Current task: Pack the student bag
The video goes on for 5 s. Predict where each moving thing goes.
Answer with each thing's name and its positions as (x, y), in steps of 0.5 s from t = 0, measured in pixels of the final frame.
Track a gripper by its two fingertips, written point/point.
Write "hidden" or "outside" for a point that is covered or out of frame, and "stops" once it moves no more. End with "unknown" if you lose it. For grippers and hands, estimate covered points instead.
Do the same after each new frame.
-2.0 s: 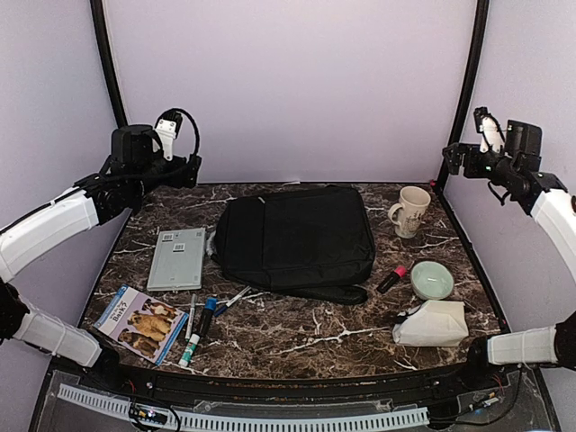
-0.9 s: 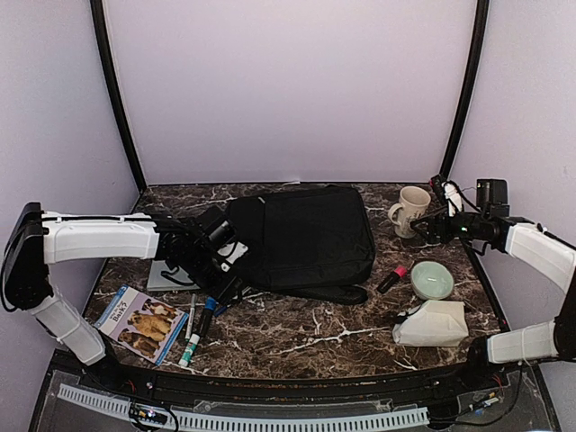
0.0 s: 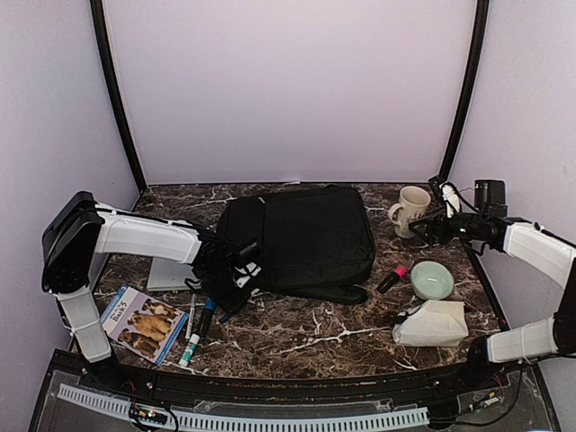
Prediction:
black backpack: (294, 239) (294, 239) (294, 239) (294, 239) (294, 222) (294, 221) (295, 222) (302, 231) (303, 249) (299, 249) (304, 253)
white pen with blue cap: (239, 305) (214, 315) stops
black marker with blue cap: (205, 318) (201, 318) (192, 317) stops
left gripper: (244, 302)/(234, 311) (221, 314)/(210, 319) (216, 307)/(202, 307) (227, 273)/(218, 277) (236, 248)/(230, 255) (230, 189)/(228, 202) (242, 195)/(239, 201) (248, 219)/(242, 224) (236, 240)/(230, 247) (234, 234)/(228, 242) (247, 256)/(241, 263)
right gripper: (409, 226)/(422, 241) (407, 229)/(421, 244) (379, 247)/(397, 260) (352, 275)/(361, 283) (369, 239)/(376, 249) (382, 256)/(399, 271) (380, 263)/(399, 276) (380, 263)/(397, 276) (378, 266)/(390, 278) (367, 256)/(379, 266) (359, 241)/(370, 251)

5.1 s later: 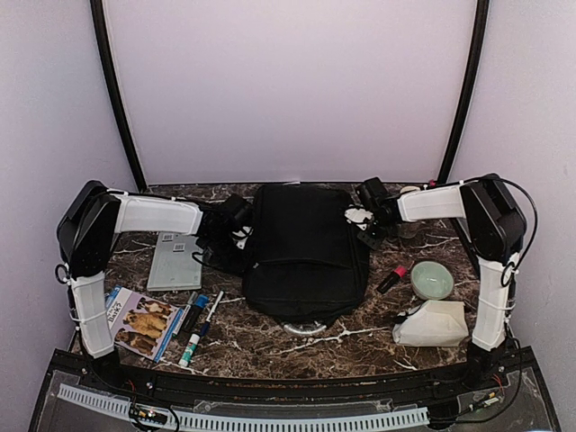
pale grey wrapped notebook: (177, 259) (177, 259) (177, 259) (177, 259) (177, 259) (177, 259) (178, 259) (187, 259) (207, 260) stops
left gripper: (253, 266)/(247, 273) (256, 282)/(249, 289) (232, 260)/(227, 268) (202, 239)/(199, 250) (174, 222)/(173, 236) (172, 233)/(171, 244) (172, 243)/(172, 251) (181, 247)/(181, 254) (197, 252)/(196, 259) stops
right gripper: (357, 237)/(368, 247) (369, 246)/(381, 257) (376, 229)/(388, 240) (342, 226)/(357, 236) (293, 226)/(312, 235) (253, 230)/(272, 239) (225, 240)/(243, 248) (217, 246)/(237, 253) (216, 248)/(234, 257) (212, 250)/(225, 261) (212, 251)/(224, 262)

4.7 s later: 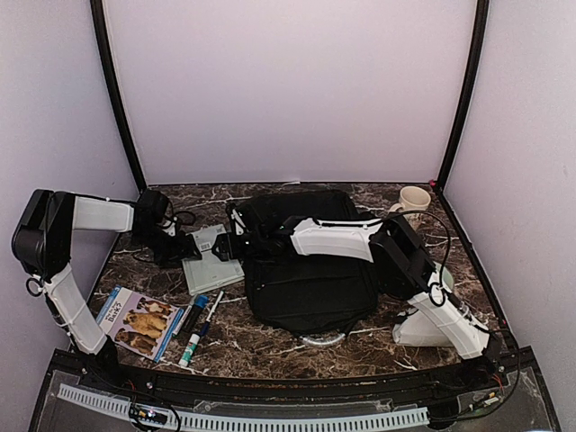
black backpack: (311, 264) (313, 264) (318, 269) (319, 269) (326, 271) (334, 272) (341, 274) stops
pale grey wrapped notebook: (210, 260) (210, 260) (206, 259) (202, 259) (217, 259) (234, 259) (248, 258) (249, 257) (250, 256) (246, 255) (243, 254)
white pen with blue cap: (212, 313) (212, 313) (212, 313) (212, 313) (216, 313) (221, 312) (224, 311) (225, 310) stops
left gripper: (200, 253)/(199, 260) (200, 253)/(199, 260) (195, 250)/(192, 257) (193, 255)/(189, 262) (209, 256)/(204, 263) (227, 257)/(219, 264) (241, 257)/(232, 265) (242, 257)/(233, 264) (243, 256)/(234, 263) (240, 254)/(231, 262) (238, 252)/(229, 260)
right gripper: (212, 250)/(224, 261) (212, 251)/(223, 263) (211, 268)/(221, 279) (208, 272)/(222, 282) (223, 268)/(239, 278) (238, 265)/(256, 274) (251, 261)/(270, 270) (249, 259)/(266, 267) (247, 256)/(263, 263) (248, 255)/(265, 260) (249, 253)/(268, 257)

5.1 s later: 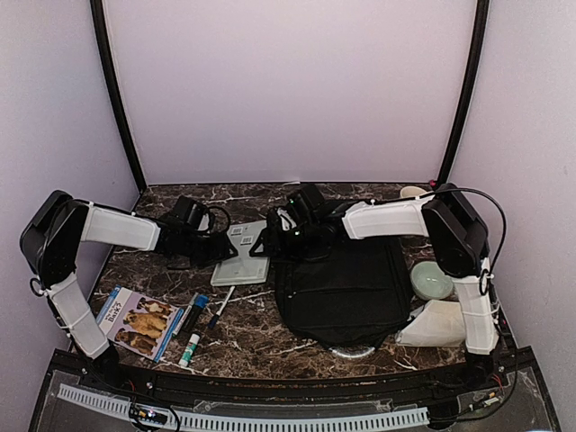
white pen with blue cap: (221, 307) (219, 306) (217, 304) (228, 316) (229, 318) (229, 318) (235, 322) (239, 325) stops
left gripper: (238, 252)/(229, 259) (236, 258)/(229, 265) (234, 264)/(229, 270) (241, 278)/(229, 298) (256, 274)/(244, 297) (273, 269)/(259, 293) (283, 284)/(273, 299) (292, 300)/(284, 308) (296, 287)/(287, 296) (275, 274)/(265, 287) (236, 246)/(220, 263)
right gripper: (249, 253)/(268, 257) (254, 252)/(274, 257) (260, 252)/(279, 257) (271, 232)/(288, 243) (263, 228)/(281, 237) (253, 226)/(272, 233) (256, 226)/(274, 233) (258, 227)/(275, 233) (264, 222)/(277, 227) (273, 227)/(284, 234) (267, 229)/(280, 237)

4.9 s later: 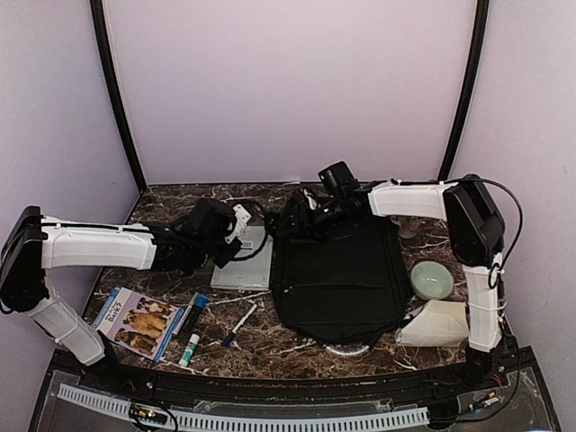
pale grey wrapped notebook: (243, 257) (243, 257) (243, 257) (242, 258) (238, 258) (235, 259) (250, 261) (258, 261) (261, 260) (263, 260) (255, 261)
left gripper: (239, 248)/(221, 266) (224, 237)/(216, 247) (222, 240)/(216, 246) (226, 247)/(219, 252) (226, 254)/(216, 259) (222, 255)/(211, 262) (239, 259)/(229, 265) (249, 260)/(238, 266) (251, 259)/(240, 266) (254, 261)/(242, 266) (240, 266)/(231, 270)
right gripper: (270, 228)/(283, 237) (252, 237)/(270, 241) (243, 243)/(261, 243) (239, 246)/(256, 246) (233, 247)/(250, 249) (235, 247)/(254, 250) (249, 249)/(270, 252) (258, 251)/(281, 254) (261, 254)/(285, 256) (267, 266)/(289, 266) (270, 265)/(285, 269)

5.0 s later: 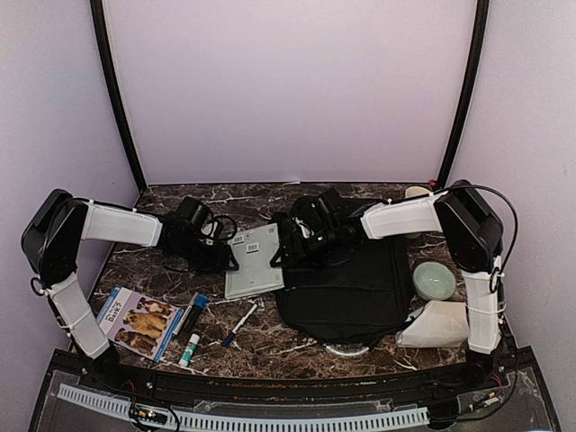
black backpack: (345, 273) (340, 273) (338, 274) (338, 274) (338, 274) (338, 274) (338, 274) (337, 273) (324, 271) (310, 268) (300, 266)
pale grey wrapped notebook: (254, 261) (262, 257) (263, 253) (274, 211) (315, 154) (385, 136) (400, 148) (399, 156) stops
left gripper: (239, 266)/(229, 271) (249, 266)/(240, 270) (248, 266)/(239, 271) (225, 233)/(219, 239) (243, 215)/(237, 222) (319, 244)/(310, 251) (325, 266)/(316, 274) (297, 229)/(292, 236) (278, 231)/(274, 239) (260, 233)/(255, 241) (246, 235)/(241, 243)
right gripper: (270, 265)/(284, 269) (266, 263)/(280, 268) (270, 267)/(282, 270) (286, 230)/(298, 233) (331, 183)/(341, 187) (398, 171)/(408, 175) (412, 183)/(421, 186) (410, 190)/(419, 193) stops

